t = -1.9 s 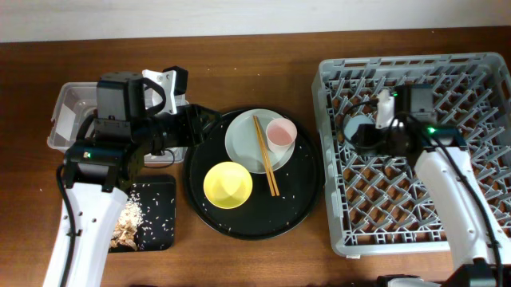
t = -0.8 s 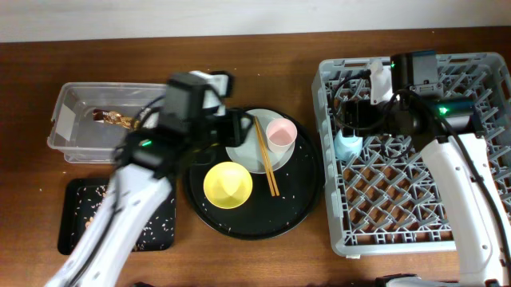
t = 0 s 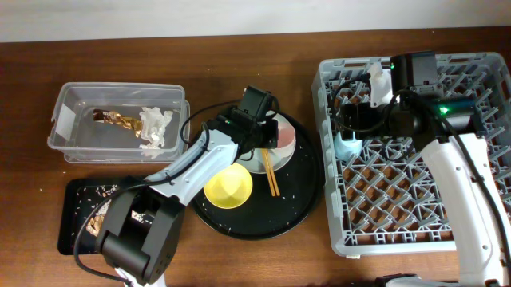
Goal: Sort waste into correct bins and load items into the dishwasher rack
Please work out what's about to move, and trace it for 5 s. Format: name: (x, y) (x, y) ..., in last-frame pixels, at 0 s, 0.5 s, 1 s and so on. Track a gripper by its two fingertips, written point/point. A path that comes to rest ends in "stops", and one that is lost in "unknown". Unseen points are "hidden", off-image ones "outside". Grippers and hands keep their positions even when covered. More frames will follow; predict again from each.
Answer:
pink cup: (280, 137) (255, 84) (277, 108) (288, 110) (288, 113) (326, 98) (372, 83) (397, 85) (385, 102) (383, 103) hidden
robot's left gripper: (268, 134)/(269, 134) (236, 82)/(236, 82) (257, 101)/(257, 101) (274, 105)/(274, 105) (271, 117)/(271, 117) (249, 99)/(264, 98) (215, 118)/(248, 111) (214, 122)/(248, 114) stops
robot's right gripper: (337, 122)/(374, 120) (325, 114)/(362, 103) (304, 139)/(315, 104) (297, 134)/(300, 116) (297, 133)/(300, 116) (309, 123)/(319, 110) (365, 101)/(385, 97) (390, 97)/(408, 99) (375, 104)/(408, 107) (342, 133)/(374, 132) (284, 152)/(310, 143)

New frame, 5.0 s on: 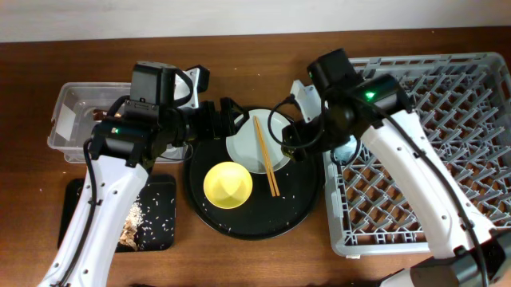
wooden chopstick: (267, 155) (267, 155) (265, 156) (265, 156) (267, 156) (269, 155) (269, 155) (269, 155) (272, 154) (340, 128) (412, 135)
wooden chopstick: (263, 156) (263, 156) (255, 160) (253, 161) (262, 158) (267, 157) (267, 157) (267, 157) (265, 161) stops
robot's right gripper: (284, 152)/(310, 143) (278, 147)/(286, 144) (269, 157)/(278, 152) (266, 149)/(275, 145) (264, 159)/(273, 154) (267, 153)/(276, 148) (272, 158)/(281, 154) (269, 158)/(278, 154) (273, 160)/(275, 159) (320, 122)/(321, 122) (425, 137)/(425, 137)

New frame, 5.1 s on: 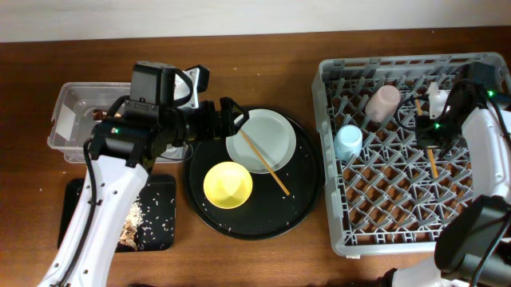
wooden chopstick: (426, 138) (422, 141) (411, 148) stops
wooden chopstick: (264, 162) (264, 162) (264, 162) (264, 162) (264, 162) (272, 156) (331, 130) (444, 127) (435, 132) (428, 138) (423, 144)
robot's right gripper: (424, 141)/(424, 141) (422, 141)/(438, 138) (341, 123)/(361, 122) (268, 151)/(276, 147) (256, 161)/(266, 156) (263, 166)/(264, 165) (337, 127)/(338, 127) (442, 128)/(442, 128) (428, 135)/(429, 135) (417, 120)/(434, 120) (285, 158)/(302, 152)

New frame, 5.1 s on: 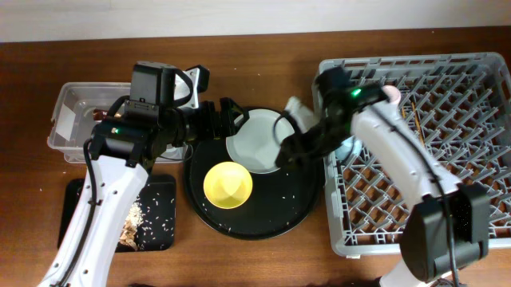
yellow bowl: (228, 185) (228, 185) (228, 185) hidden (232, 179) (232, 180) (241, 174) (311, 126) (388, 122) (392, 137) (399, 155)
robot's left gripper: (213, 122)/(247, 115) (213, 122)/(247, 115) (64, 156)/(92, 122) (53, 162)/(80, 126) stops
robot's right gripper: (275, 166)/(292, 159) (246, 189)/(262, 179) (210, 196)/(225, 179) (210, 203)/(215, 197) (210, 194)/(210, 193) (213, 199)/(223, 191) (214, 198)/(214, 198) (328, 120)/(328, 120) (389, 110)/(389, 110) (394, 121)/(394, 121) (407, 129)/(407, 129)

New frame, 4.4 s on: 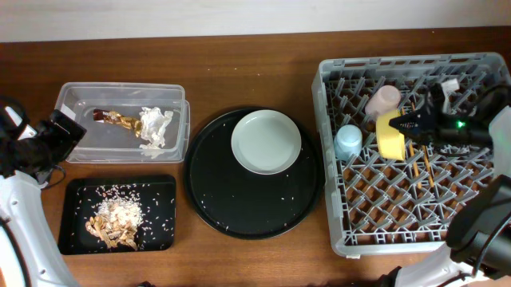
yellow bowl: (391, 135) (398, 153) (406, 171) stops
pale grey plate: (266, 142) (266, 142) (266, 142) (266, 142) (266, 142) (269, 143) (271, 150) (264, 164) (265, 163) stops
robot's right gripper: (391, 123)/(391, 123) (398, 125)/(398, 125) (444, 149)/(445, 155) (340, 133)/(350, 133) (287, 132)/(300, 130) (288, 153)/(299, 151) (263, 184)/(273, 180) (257, 159)/(272, 152) (287, 144)/(298, 140) (280, 154)/(290, 151) (293, 143)/(303, 138)

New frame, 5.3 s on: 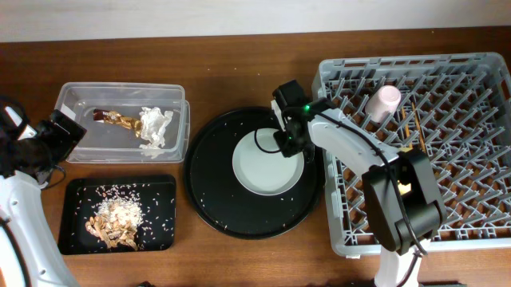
pale grey plate: (267, 162) (270, 160) (269, 161) (266, 160) (390, 107) (443, 100) (433, 106) stops
robot's right gripper: (286, 147)/(296, 143) (286, 145)/(297, 140) (289, 148)/(299, 143) (293, 149)/(293, 149) (451, 70)/(451, 70) (485, 82)/(486, 82) (450, 83)/(457, 81) (391, 62)/(432, 59) (360, 79)/(393, 80) (364, 77)/(399, 77) (390, 188)/(456, 162)

